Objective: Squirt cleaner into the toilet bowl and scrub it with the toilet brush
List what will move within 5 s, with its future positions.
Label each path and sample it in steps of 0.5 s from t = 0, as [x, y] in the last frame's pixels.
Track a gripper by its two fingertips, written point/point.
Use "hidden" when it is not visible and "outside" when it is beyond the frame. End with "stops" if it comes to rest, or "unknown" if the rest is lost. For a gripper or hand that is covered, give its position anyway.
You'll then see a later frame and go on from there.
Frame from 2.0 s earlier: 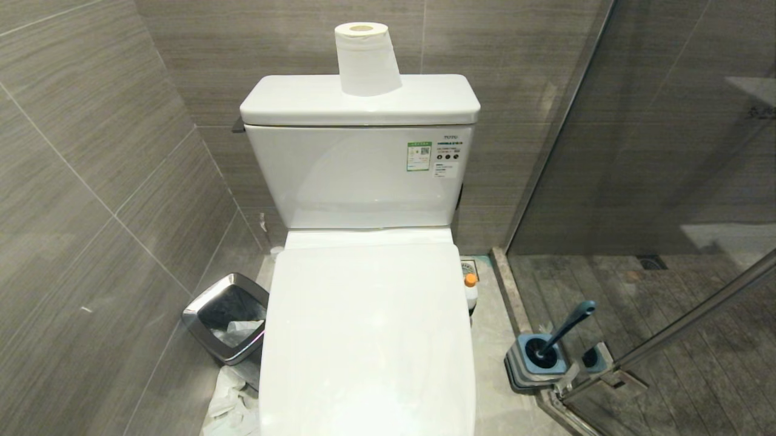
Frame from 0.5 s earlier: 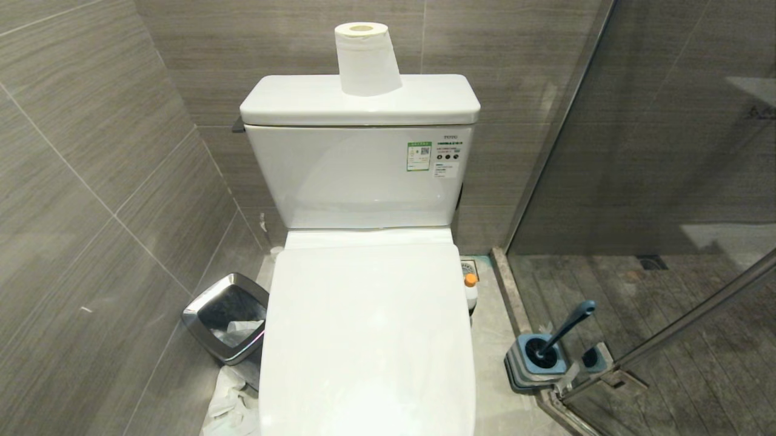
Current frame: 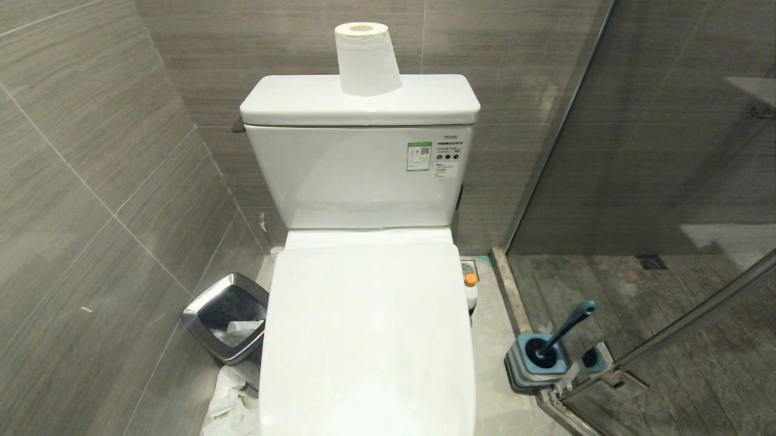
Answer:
robot's left gripper: outside outside outside outside [91, 247]/[93, 248] [189, 266]/[191, 266] [226, 265]/[227, 265] [228, 250]/[229, 250] [243, 268]/[244, 268] [244, 304]/[245, 304] [243, 334]/[243, 334]

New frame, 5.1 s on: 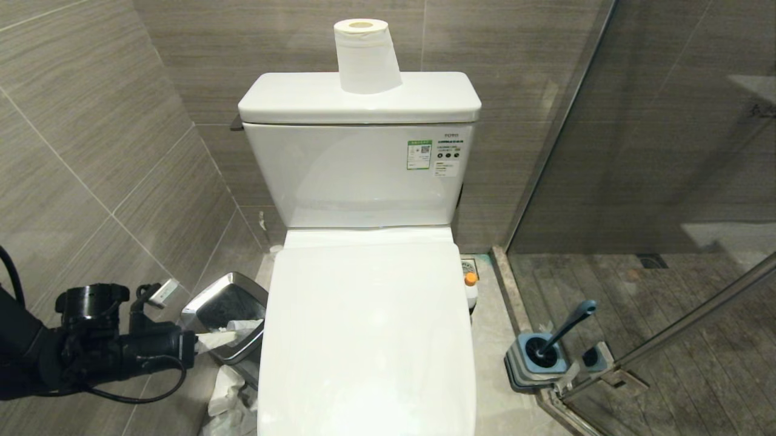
robot's left gripper: [243, 337]/[244, 337] [243, 350]/[244, 350] [245, 376]/[246, 376] [245, 385]/[250, 387] [236, 400]/[252, 407] [242, 400]/[257, 411] [247, 400]/[256, 414] [243, 399]/[248, 410] [252, 410]/[254, 425] [256, 417]/[260, 435] [262, 429]/outside

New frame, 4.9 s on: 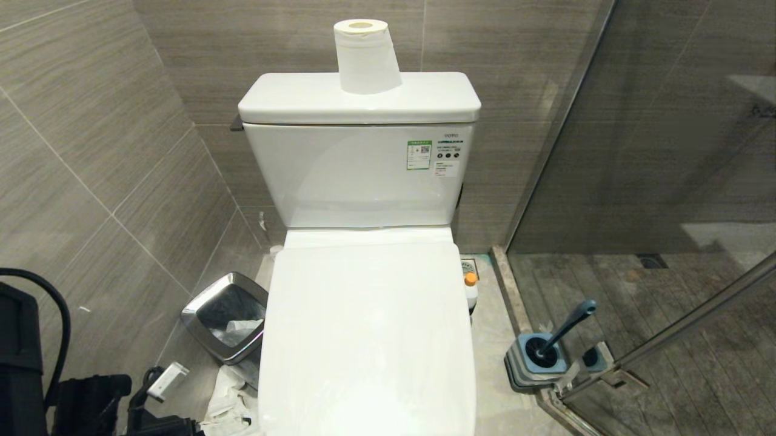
robot's left gripper: [259, 426]/outside [267, 435]/outside outside outside outside outside [273, 435]/outside outside [277, 415]/[261, 416] [275, 402]/[264, 392] [274, 384]/[261, 367]

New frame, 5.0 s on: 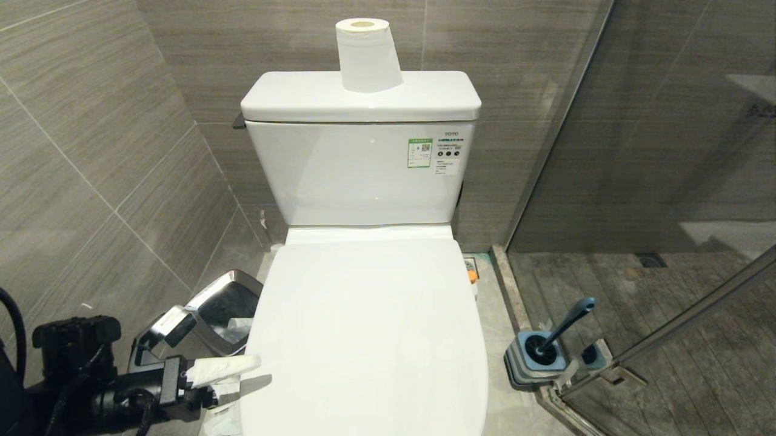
white toilet lid: [365, 343] [363, 342] [361, 341] [359, 335] [357, 318] [356, 288] [354, 253] [353, 228] [353, 222] [353, 216] [354, 191]
white oval toilet seat: hidden hidden hidden [359, 350] [357, 334] [356, 306] [354, 270] [353, 241] [353, 234] [353, 227] [354, 200]
robot's left gripper: [274, 384]/[261, 367] [274, 365]/[260, 351] [273, 344]/[258, 328] [272, 324]/[258, 304] [273, 309]/[257, 288] [271, 287]/[255, 264] [269, 273]/[249, 238] [266, 258]/[242, 204] [265, 267]/[237, 195] [257, 248]/[228, 158] [248, 221]/[219, 117]

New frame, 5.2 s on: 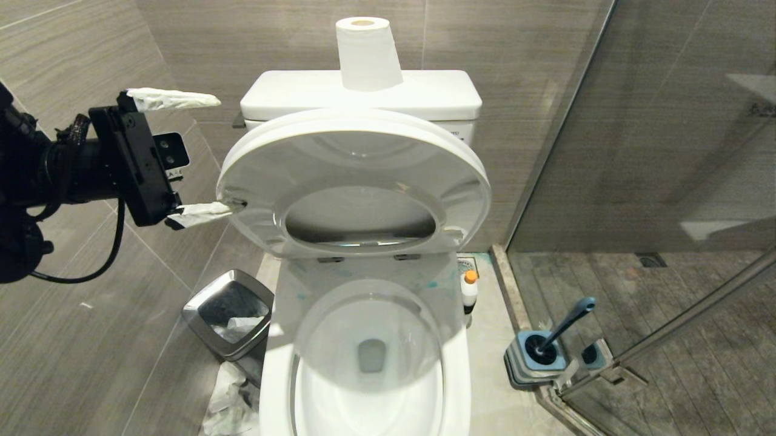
white toilet lid: [354, 182] [354, 171] [354, 159] [355, 149] [355, 143] [356, 138] [356, 133] [357, 127] stops
white oval toilet seat: [354, 189] [354, 178] [354, 167] [355, 156] [355, 149] [356, 144] [356, 136] [357, 129] stops
robot's left gripper: [249, 213]/[221, 106] [262, 192]/[230, 80] [259, 166]/[223, 45] [261, 142]/[218, 18] [263, 130]/[215, 7] [272, 125]/[227, 7] [288, 112]/outside [294, 109]/[257, 6] [299, 118]/[261, 41] [307, 134]/[274, 75] [312, 140]/[282, 90]

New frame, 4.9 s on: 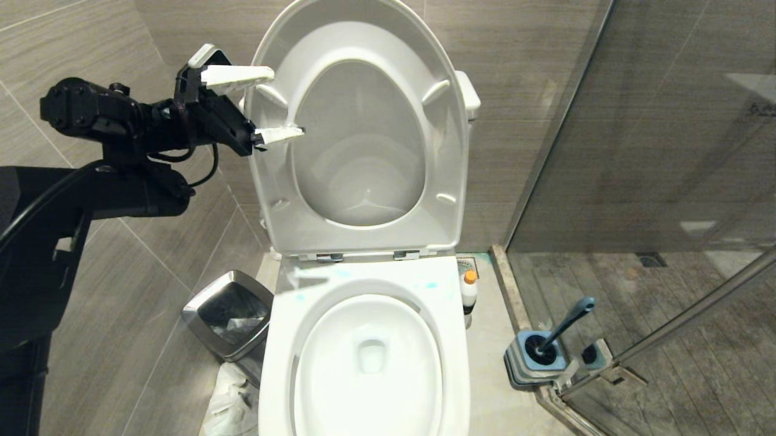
robot's left gripper: [311, 139]/[280, 85] [315, 142]/[286, 97] [318, 147]/[293, 117] [323, 147]/[302, 129] [322, 135]/[296, 105] [286, 71]/outside outside outside [133, 68]/outside outside outside

